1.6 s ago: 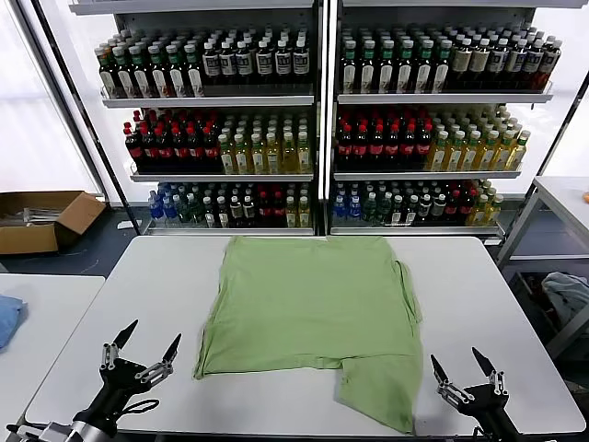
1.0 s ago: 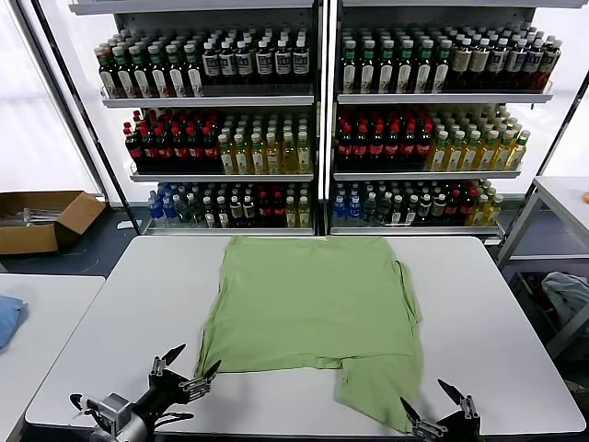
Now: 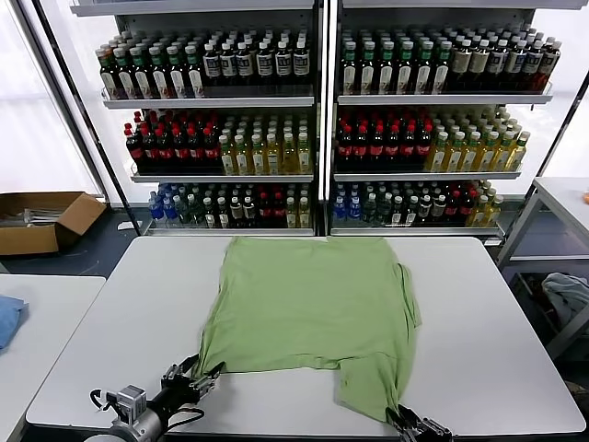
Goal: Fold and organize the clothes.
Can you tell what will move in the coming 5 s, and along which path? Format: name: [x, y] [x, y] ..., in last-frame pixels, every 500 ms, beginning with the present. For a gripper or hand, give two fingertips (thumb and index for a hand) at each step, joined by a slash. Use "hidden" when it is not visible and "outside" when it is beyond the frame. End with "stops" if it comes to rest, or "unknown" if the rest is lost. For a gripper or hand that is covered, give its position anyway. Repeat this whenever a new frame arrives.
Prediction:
green polo shirt: [316, 314] [316, 317] [317, 319] [318, 320] [318, 315] [319, 301] [318, 298] [318, 298] [318, 299] [318, 300] [316, 309]
robot's left gripper: [199, 361]/[221, 368] [212, 366]/[216, 367] [210, 361]/[212, 361] [203, 378]/[205, 378] [207, 356]/[209, 356] [213, 320]/[215, 320] [217, 302]/[223, 303] [196, 311]/[222, 315] [201, 327]/[228, 332] [211, 333]/[220, 335] [206, 346]/[208, 346]
robot's right gripper: [395, 413]/[391, 414] [397, 412]/[394, 413] [399, 419]/[397, 420] [413, 415]/[411, 416] [422, 354]/[420, 354] [423, 302]/[420, 302] [409, 291]/[396, 293] [432, 313]/[399, 322] [429, 345]/[407, 349] [413, 353]/[410, 353] [418, 362]/[416, 363]

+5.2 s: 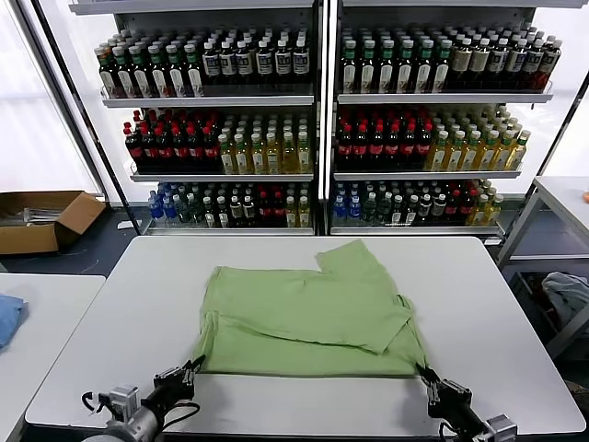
green polo shirt: [313, 319] [306, 346] [306, 347] [305, 347] [305, 347] [305, 347] [304, 346] [301, 345] [298, 346] [300, 354] [302, 362]
robot's left gripper: [199, 357]/[201, 357] [182, 389]/[186, 389] [156, 356]/[183, 361] [169, 305]/[201, 316] [185, 280]/[213, 288] [192, 280]/[219, 288] [202, 293]/[220, 299] [211, 294]/[214, 294] [207, 282]/[208, 282] [198, 295]/[200, 295] [187, 339]/[190, 340]
robot's right gripper: [422, 376]/[419, 377] [428, 399]/[419, 402] [430, 341]/[401, 349] [398, 284]/[370, 292] [371, 270]/[346, 278] [363, 266]/[339, 274] [355, 273]/[340, 277] [345, 273]/[343, 274] [353, 266]/[352, 266] [372, 295]/[370, 295] [389, 346]/[385, 347]

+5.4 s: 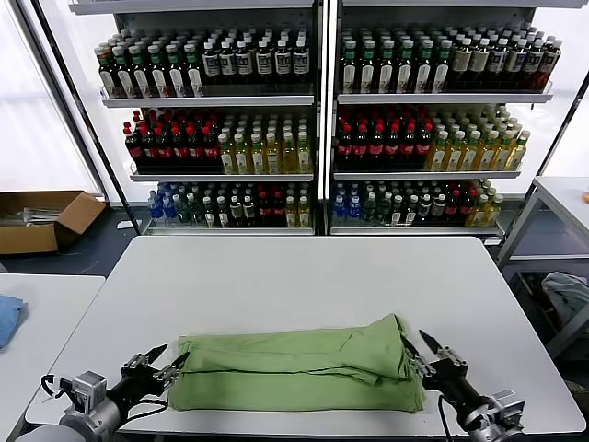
green polo shirt: [303, 368] [303, 368] [303, 368] [301, 368] [251, 360] [175, 348] [215, 355] [224, 357] [229, 358] stops
robot's left gripper: [166, 347]/[185, 353] [160, 356]/[197, 359] [176, 368]/[200, 365] [192, 367]/[196, 367] [151, 346]/[154, 346] [77, 306]/[80, 306] [168, 309]/[171, 309] [226, 328]/[228, 328] [257, 346]/[271, 346] [221, 322]/[254, 324] [211, 330]/[246, 337]
robot's right gripper: [426, 335]/[406, 339] [493, 338]/[453, 342] [509, 341]/[468, 344] [510, 334]/[469, 337] [508, 332]/[467, 335] [500, 331]/[460, 334] [492, 338]/[452, 341] [491, 341]/[450, 343] [492, 343]/[451, 344] [489, 344]/[449, 345] [494, 347]/[454, 348]

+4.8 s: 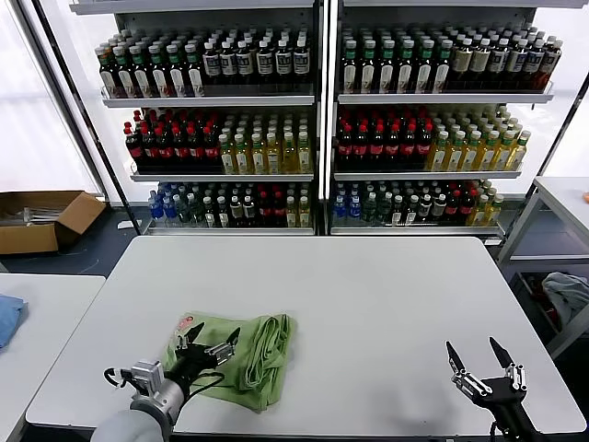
green polo shirt: [229, 358] [229, 358] [229, 358] [229, 358] [225, 358] [206, 356] [187, 353] [169, 350] [158, 343] [164, 336] [215, 329]
robot's left gripper: [203, 323]/[237, 326] [233, 336]/[267, 346] [217, 313]/[252, 320] [169, 319]/[203, 320] [165, 342]/[197, 339] [181, 347]/[197, 344] [180, 343]/[183, 343] [114, 331]/[118, 330] [59, 311]/[63, 310] [161, 314]/[165, 313] [243, 319]/[247, 318]
robot's right gripper: [489, 345]/[449, 346] [500, 347]/[459, 348] [501, 345]/[460, 345] [490, 347]/[450, 348] [489, 348]/[449, 350] [489, 348]/[449, 350] [489, 345]/[450, 347] [481, 340]/[443, 343] [476, 339]/[437, 342] [482, 342]/[443, 345] [492, 345]/[451, 348]

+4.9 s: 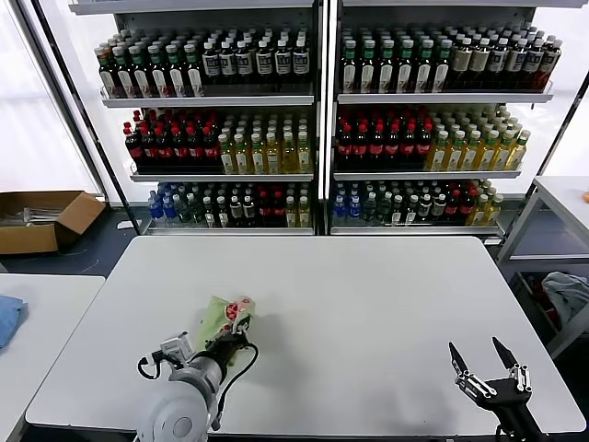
green polo shirt: [222, 330] [187, 324] [91, 311] [123, 322] [188, 327] [231, 329] [240, 333] [242, 333] [255, 336] [296, 341] [318, 343]
human hand: outside outside outside [475, 280]/[481, 281] [464, 282]/[471, 283] [452, 283]/[458, 286] [441, 283]/[447, 286] [472, 267]/[478, 266] outside outside outside
robot's left gripper: [237, 320]/[241, 319] [180, 298]/[183, 296] [62, 271]/[66, 269] [107, 287]/[111, 286] [236, 318]/[239, 317] [263, 307]/[272, 301] [227, 300]/[251, 282] [202, 303]/[230, 284] [196, 308]/[225, 290] stops
robot's right gripper: [491, 345]/[451, 347] [484, 343]/[444, 346] [481, 339]/[442, 343] [480, 341]/[440, 345] [487, 347]/[445, 350] [451, 343]/[411, 350] [368, 340]/[335, 345] [302, 343]/[277, 349] [287, 344]/[280, 346] [352, 348]/[350, 349] [378, 323]/[357, 333]

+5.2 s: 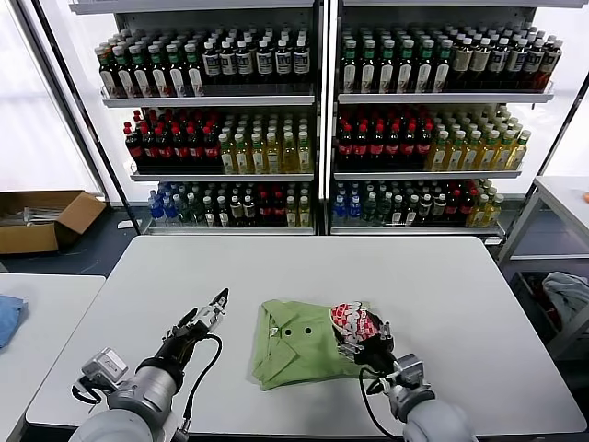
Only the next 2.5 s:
robot's left gripper: [196, 308]/[225, 290] [200, 312]/[229, 294] [199, 315]/[229, 299] [193, 308]/[224, 294] [172, 284]/[208, 278] [150, 273]/[189, 273]
robot's right gripper: [367, 318]/[338, 330] [364, 323]/[332, 333] [345, 310]/[313, 318] [354, 288]/[320, 295] [412, 289]/[376, 294] [479, 302]/[438, 304]

